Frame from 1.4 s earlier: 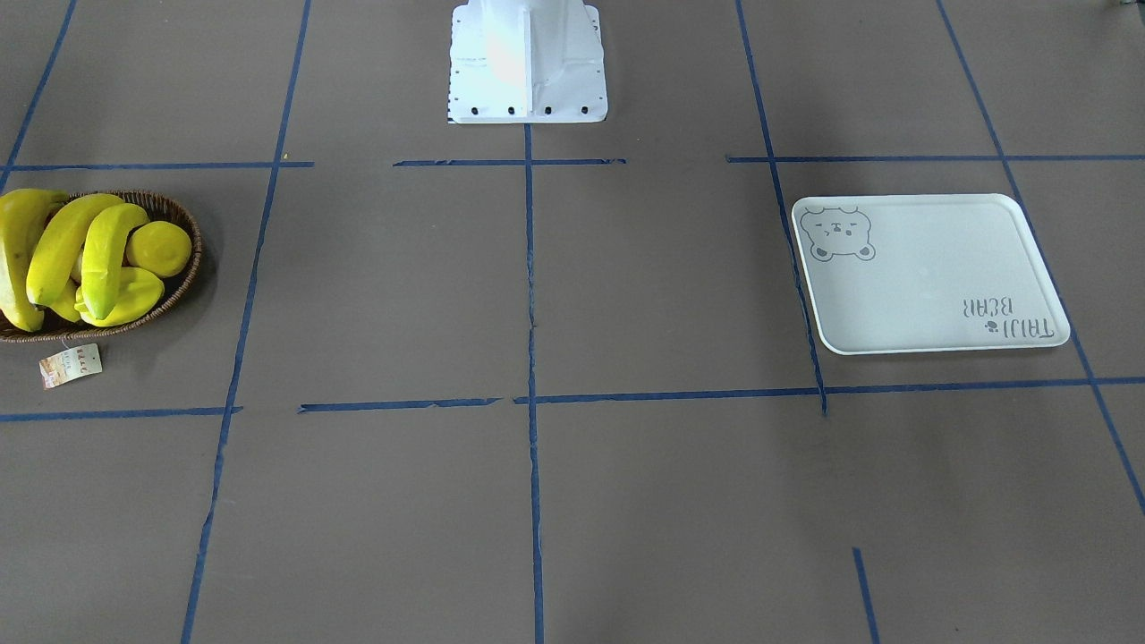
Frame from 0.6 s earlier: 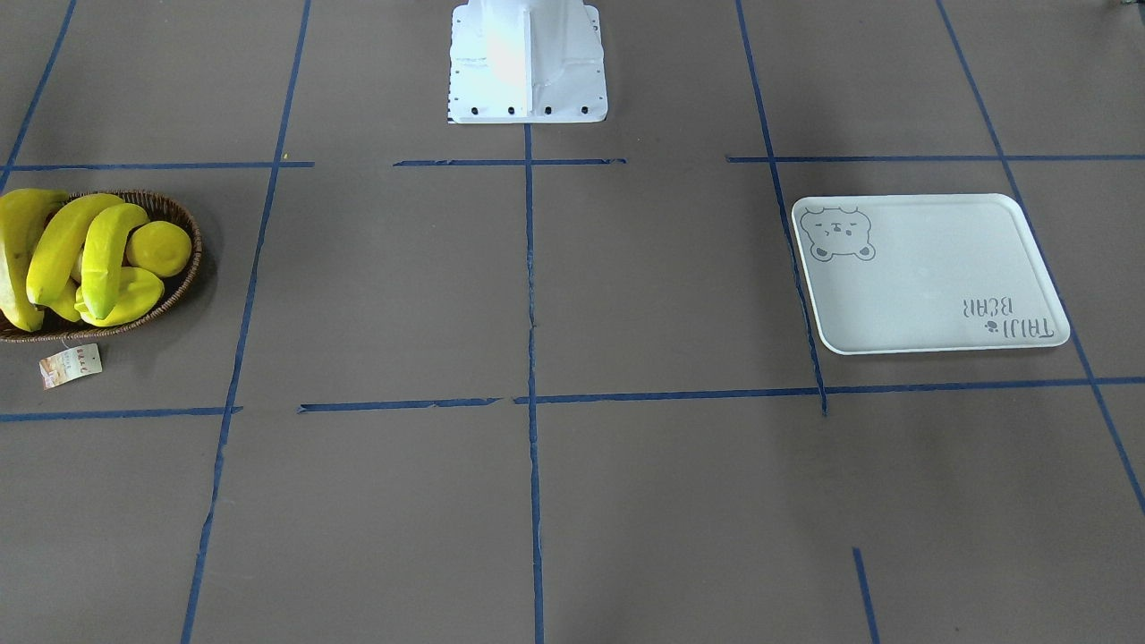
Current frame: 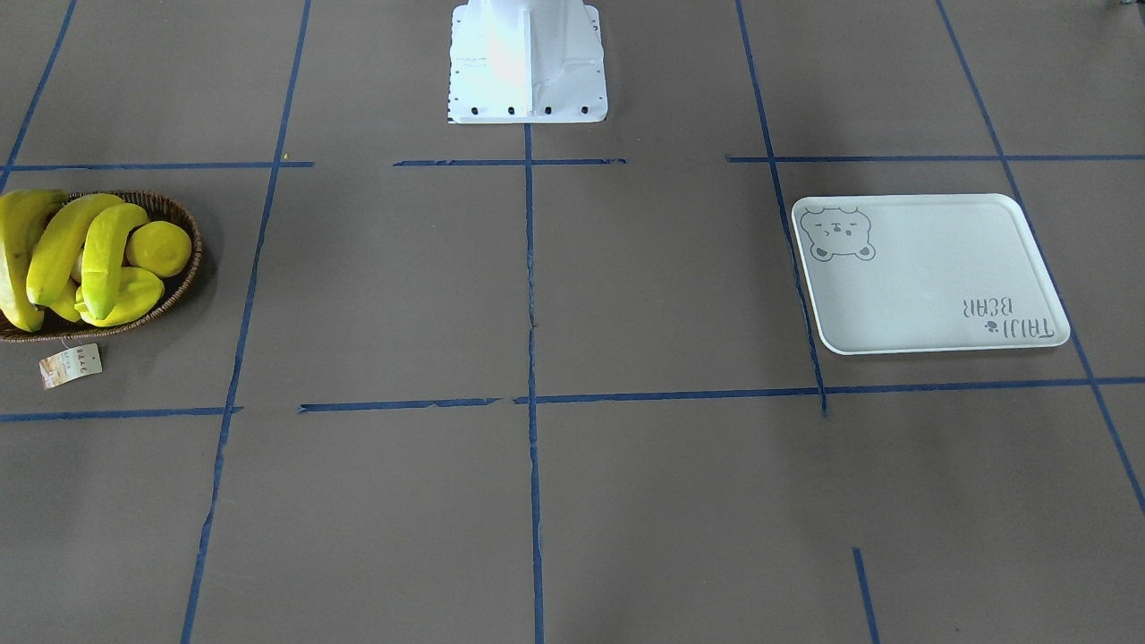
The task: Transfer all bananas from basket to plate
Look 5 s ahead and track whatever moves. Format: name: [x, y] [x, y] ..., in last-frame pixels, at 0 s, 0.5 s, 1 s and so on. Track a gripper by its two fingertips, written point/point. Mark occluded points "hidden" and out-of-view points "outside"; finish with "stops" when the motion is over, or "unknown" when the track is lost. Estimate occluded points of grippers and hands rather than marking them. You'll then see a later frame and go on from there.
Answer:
large dark-yellow banana: [16, 254] [16, 256] [15, 258] [14, 259] [8, 247] [2, 233] [127, 242] [257, 242] [386, 235] [516, 227] [553, 223]
robot's left gripper: outside outside outside outside outside outside outside outside/[1081, 225] [981, 248]/[926, 232] [810, 248]/[756, 250] [665, 236]/[619, 254]
robot's right gripper: outside [33, 210]/outside [40, 213]/outside [37, 220]/[2, 221] [21, 201]/outside [5, 165]/outside [111, 178]/[82, 188] [290, 194]/[261, 205] [447, 187]/[421, 199] [545, 182]/[522, 196] [578, 174]/[556, 188]

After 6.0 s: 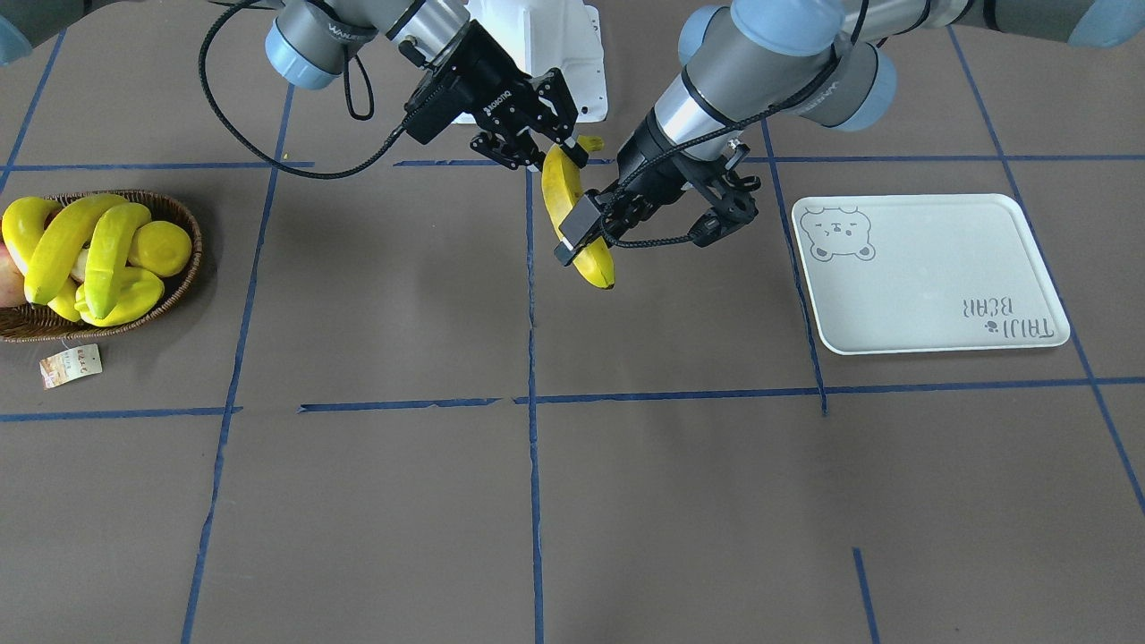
large dark-yellow banana: [572, 216] [571, 216] [583, 218] [702, 241] [846, 269] [928, 274] [1009, 278] [1018, 283] stops
robot's left gripper: [600, 245]/[560, 260] [585, 253]/[568, 259] [605, 261]/[588, 267] [716, 291]/[701, 298] [869, 307]/[854, 314] [975, 297]/[959, 304] [1032, 309]/[1017, 316] [1044, 313]/[1030, 321] [1053, 300]/[1023, 312] [1083, 289]/[1042, 292] [1082, 300]/[1040, 300]
robot's right gripper: [585, 167]/[563, 181] [585, 168]/[563, 182] [589, 160]/[542, 190] [552, 206]/[494, 227] [468, 257]/[400, 264] [351, 280]/[272, 285] [282, 276]/[196, 285] [279, 275]/[192, 284] [278, 270]/[193, 280] [218, 246]/[133, 251] [143, 232]/[63, 236]

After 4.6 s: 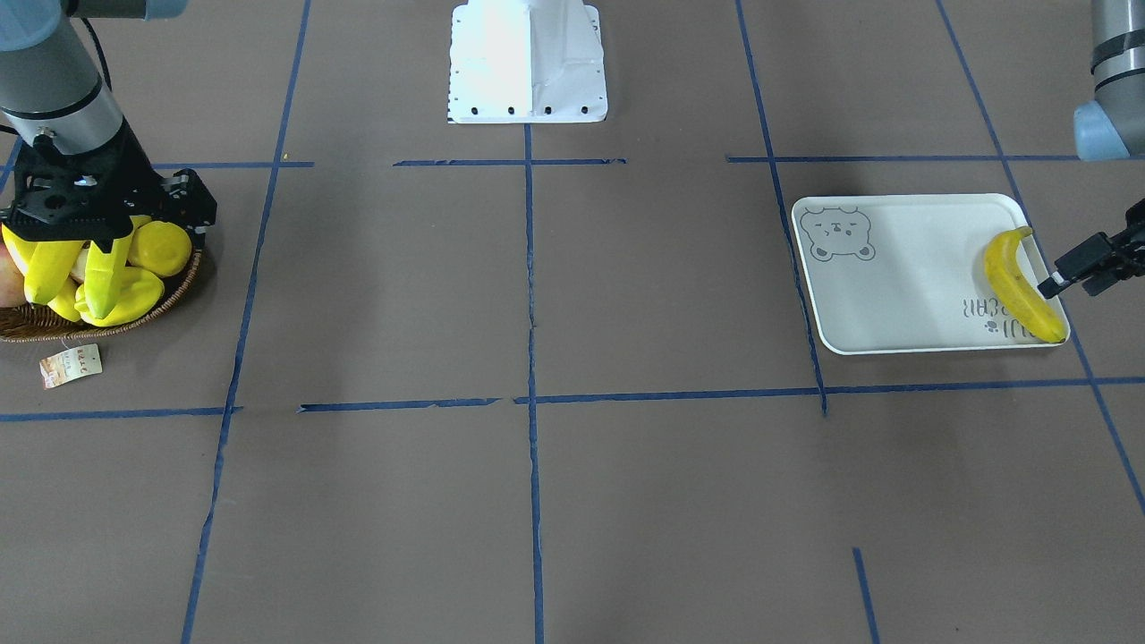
bright yellow banana: [107, 256] [107, 256] [108, 257] [109, 259] [115, 240] [125, 210] [253, 225] [381, 241] [485, 255] [524, 253] [546, 252]
robot's left gripper: [1083, 293]/[1041, 295] [1082, 300]/[1040, 301] [1082, 301]/[1039, 301] [1082, 301]/[1040, 301] [1082, 301]/[1040, 301] [1081, 302]/[1039, 302] [1044, 318]/[1006, 322] [913, 320]/[878, 329] [748, 296]/[707, 303] [636, 273]/[588, 273] [587, 256]/[535, 251]
robot's right gripper: [196, 243]/[111, 246] [140, 229]/[64, 233] [151, 229]/[85, 233] [147, 233]/[93, 236] [139, 230]/[108, 232] [148, 184]/[116, 186] [246, 185]/[216, 191] [406, 218]/[380, 226] [511, 234]/[488, 244] [558, 234]/[535, 244] [567, 229]/[544, 239]

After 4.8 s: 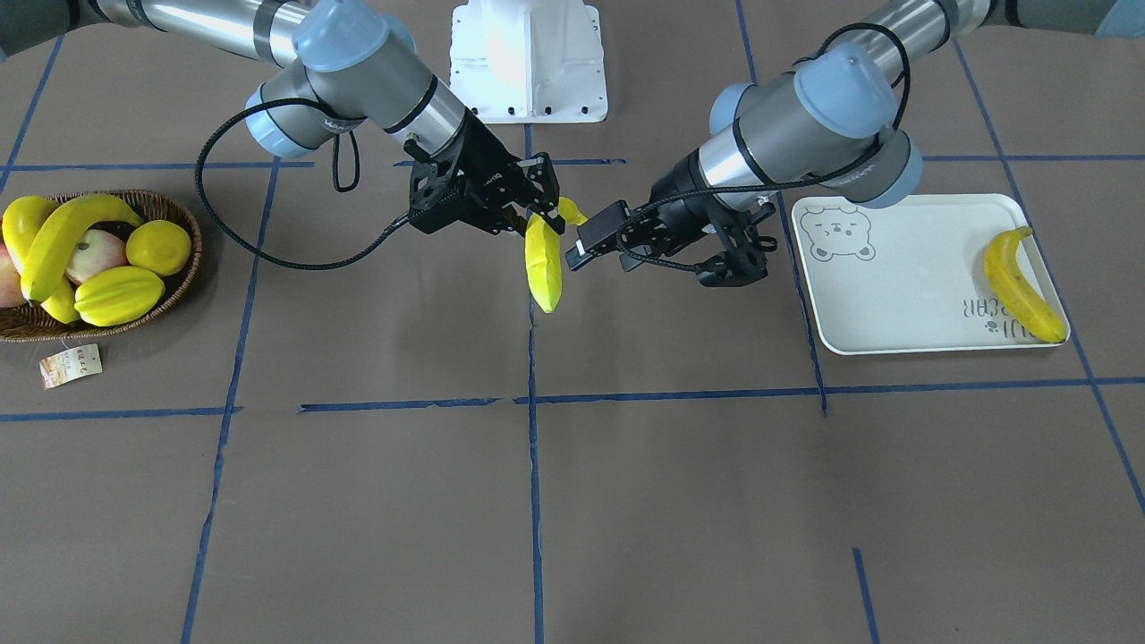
bright yellow banana: [544, 252] [548, 251] [552, 249] [555, 248] [556, 248] [556, 247] [599, 268] [701, 305] [817, 313] [915, 278] [953, 275]
robot's left gripper: [611, 263]/[561, 260] [573, 255]/[521, 249] [572, 259]/[522, 255] [558, 265]/[530, 263] [555, 265]/[532, 264] [556, 265]/[536, 264] [588, 284]/[568, 284] [709, 336]/[693, 342] [850, 342]/[837, 354] [943, 302]/[929, 315] [976, 287]/[961, 300]
robot's right gripper: [564, 231]/[541, 241] [568, 228]/[545, 238] [570, 224]/[547, 235] [570, 224]/[547, 235] [570, 224]/[547, 235] [583, 211]/[530, 236] [585, 209]/[529, 236] [557, 230]/[497, 247] [474, 258]/[405, 261] [368, 285]/[291, 291] [328, 290]/[247, 298]

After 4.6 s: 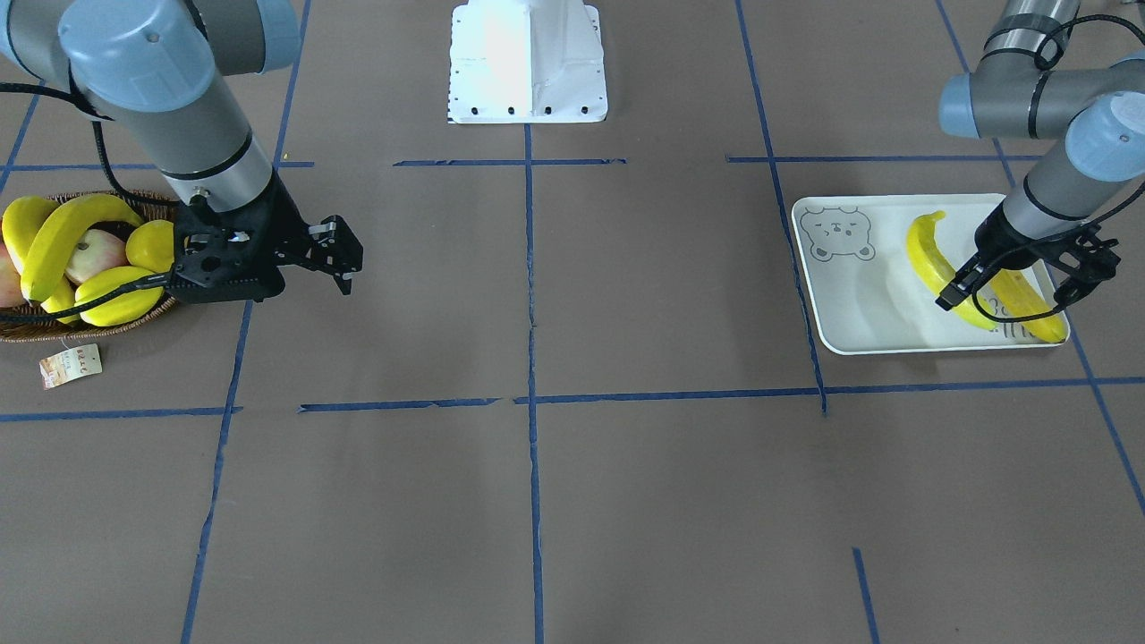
bright yellow banana: [937, 270] [958, 276] [979, 283] stops
robot's left gripper: [953, 294]/[939, 307] [982, 289]/[967, 302] [1002, 295]/[987, 308] [1036, 292]/[1002, 316] [1052, 283]/[1006, 306] [1042, 274]/[993, 289] stops
robot's right gripper: [349, 288]/[270, 295] [327, 290]/[247, 298] [328, 289]/[248, 298] [328, 289]/[248, 298] [292, 283]/[210, 290] [169, 243]/[82, 249] [103, 217]/[22, 215] [118, 212]/[48, 204] [118, 213]/[49, 200] [109, 216]/[53, 205] [111, 222]/[64, 213]

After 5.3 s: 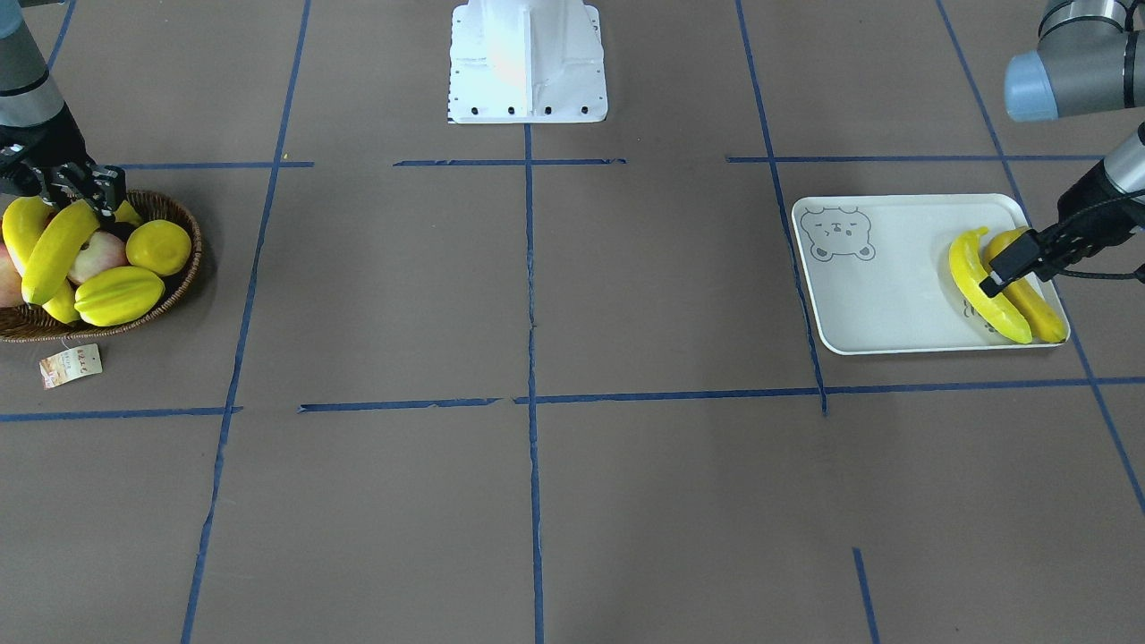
curved yellow banana: [63, 241] [66, 225] [104, 222] [218, 243] [323, 251] [424, 253] [513, 254] [525, 252] [538, 250] [546, 249] [547, 249]
robot's left gripper: [1035, 278]/[986, 292] [1034, 277]/[984, 290] [1013, 275]/[965, 287] [905, 289]/[854, 297] [764, 281]/[708, 281] [693, 270]/[634, 264] [637, 266]/[577, 260] [596, 269]/[535, 265] [577, 273]/[518, 273] [556, 275]/[520, 278] [549, 278]/[529, 280]
robot's right gripper: [109, 224]/[73, 217] [110, 208]/[81, 204] [136, 175]/[109, 176] [259, 213]/[233, 220] [388, 217]/[363, 228] [481, 227]/[458, 240] [531, 220]/[508, 233] [553, 218]/[529, 231] stops

